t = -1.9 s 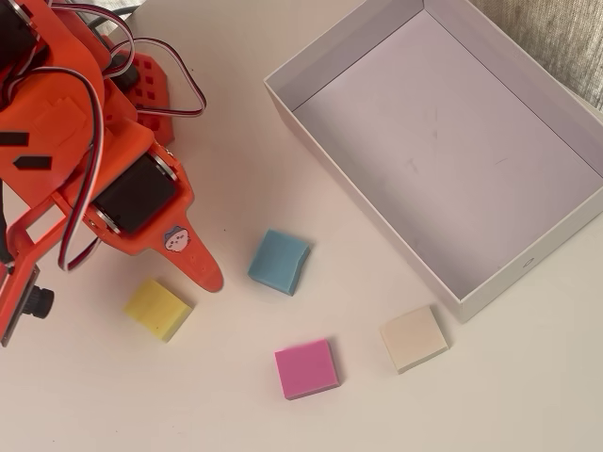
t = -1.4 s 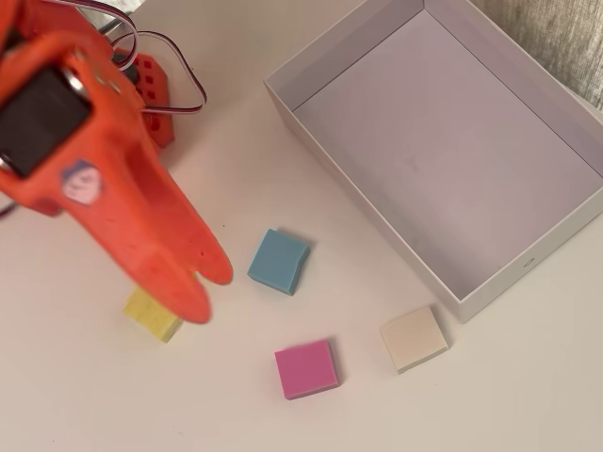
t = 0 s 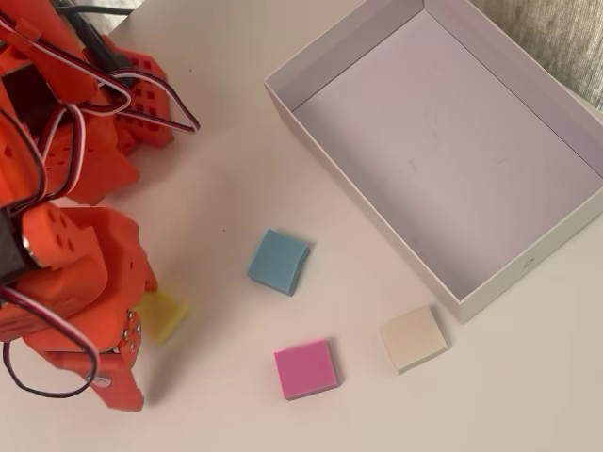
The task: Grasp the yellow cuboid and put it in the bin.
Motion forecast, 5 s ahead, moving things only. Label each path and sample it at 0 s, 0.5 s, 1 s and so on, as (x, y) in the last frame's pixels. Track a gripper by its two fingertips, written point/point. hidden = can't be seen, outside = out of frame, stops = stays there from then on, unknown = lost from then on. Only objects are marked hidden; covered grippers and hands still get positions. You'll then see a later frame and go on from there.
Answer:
yellow cuboid: (156, 314) (159, 308) (162, 303) (171, 287) (165, 272) hidden (148, 282) (140, 291) hidden hidden hidden
orange robot gripper: (135, 408)/(153, 288) (140, 404)/(156, 283) (146, 400)/(160, 279) (178, 395)/(175, 266) (181, 355)/(173, 257) (185, 344)/(182, 257) (151, 345)/(168, 283) (138, 403)/(165, 302) (128, 443)/(167, 304) (133, 420)/(171, 295) (139, 397)/(175, 285)

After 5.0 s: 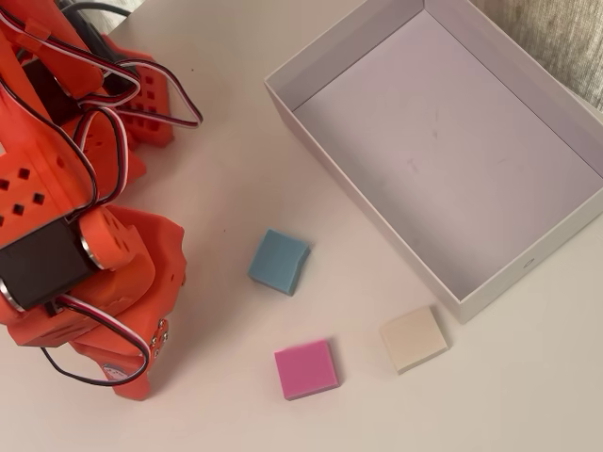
yellow cuboid: hidden hidden hidden hidden hidden (58, 327) (46, 340) (33, 362) (27, 385) (68, 392) (435, 116)
orange robot gripper: (139, 397)/(175, 285) (136, 368)/(166, 279) (132, 358)/(162, 276) (105, 362)/(146, 283) (62, 368)/(119, 294) (19, 374)/(92, 306) (4, 372)/(65, 324) (8, 378)/(50, 346) (4, 407)/(44, 369) (47, 429)/(75, 357) (463, 124)/(415, 118)

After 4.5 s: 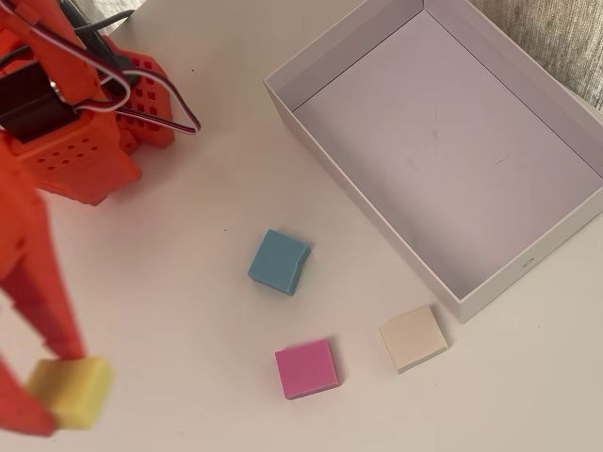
yellow cuboid: (68, 392) (435, 116) (469, 153) (503, 190) (516, 205) stops
orange robot gripper: (47, 429)/(75, 357) (463, 124)/(415, 118) (411, 154)/(378, 196) (360, 184)/(342, 274) (307, 218)/(297, 301) (254, 256)/(248, 295) (201, 294)/(198, 288) stops

